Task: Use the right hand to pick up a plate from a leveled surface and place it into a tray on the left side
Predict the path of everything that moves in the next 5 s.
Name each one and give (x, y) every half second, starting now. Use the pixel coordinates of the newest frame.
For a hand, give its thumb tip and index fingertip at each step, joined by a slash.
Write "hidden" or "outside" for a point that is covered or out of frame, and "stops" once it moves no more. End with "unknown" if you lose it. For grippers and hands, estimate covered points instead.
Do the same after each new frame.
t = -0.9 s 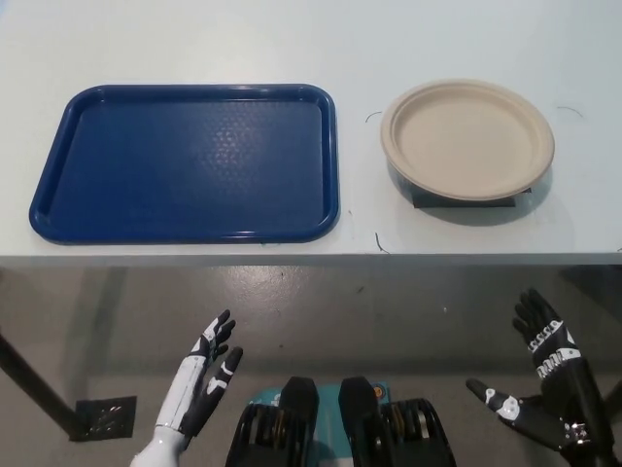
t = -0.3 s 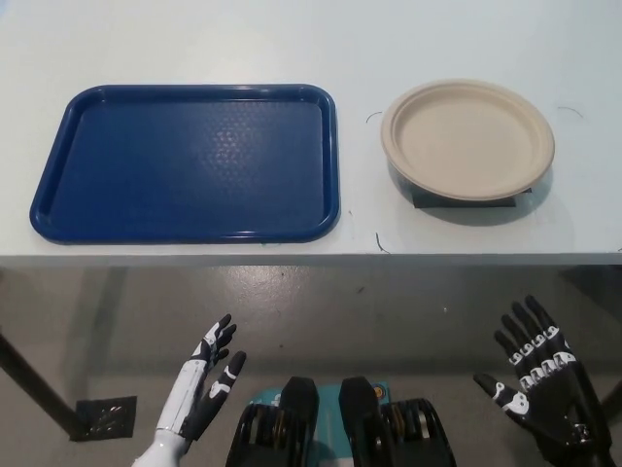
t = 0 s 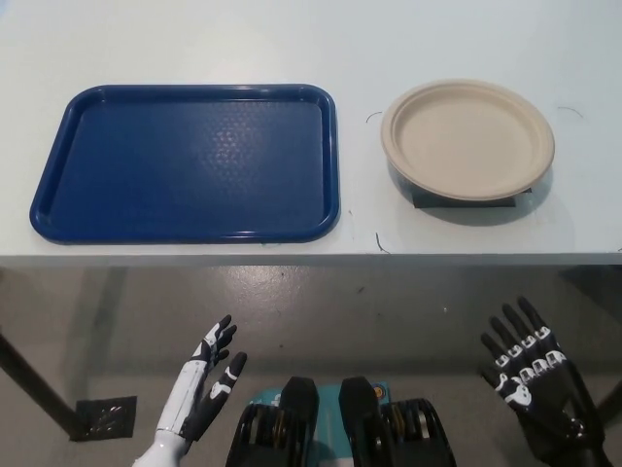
beige paper plate: (467, 140) (467, 140) (467, 140) (467, 140) (467, 140) (467, 140) (467, 140) (467, 140) (465, 125) (461, 123) (472, 121)
right robot hand: (482, 371)/(484, 337) (501, 320)/(511, 273) (524, 264)/(515, 226) (525, 258)/(506, 233) (523, 246)/(504, 226) (520, 229)/(503, 213) (511, 212)/(495, 201) (500, 193)/(484, 187) (488, 169)/(478, 174) (487, 164)/(479, 177) (505, 167)/(495, 180)

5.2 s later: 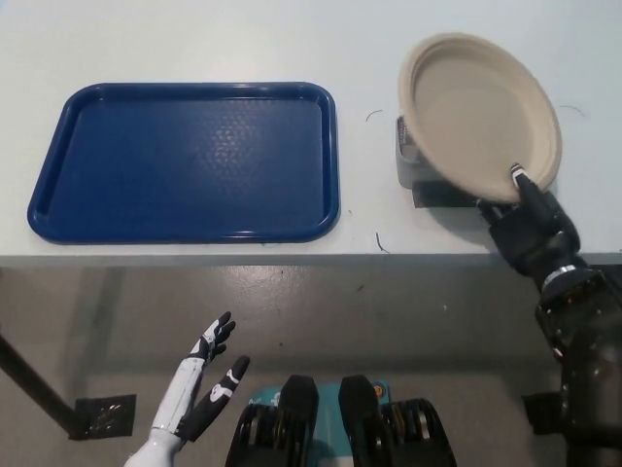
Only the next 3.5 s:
beige paper plate: (480, 118) (458, 34) (328, 31) (214, 83) (196, 122) (181, 132) stops
left robot hand: (246, 357)/(229, 312) (245, 355)/(229, 311) (246, 354)/(231, 310) (250, 357)/(235, 312) (257, 360)/(241, 314) (261, 361)/(246, 314) (265, 363)/(251, 315) (266, 366)/(252, 321)
right robot hand: (515, 166)/(504, 179) (496, 58)/(491, 75) (374, 51)/(379, 63) (256, 113)/(273, 112) (227, 138)/(257, 126) (224, 142)/(261, 116) (258, 164)/(288, 117) (359, 265)/(388, 212)

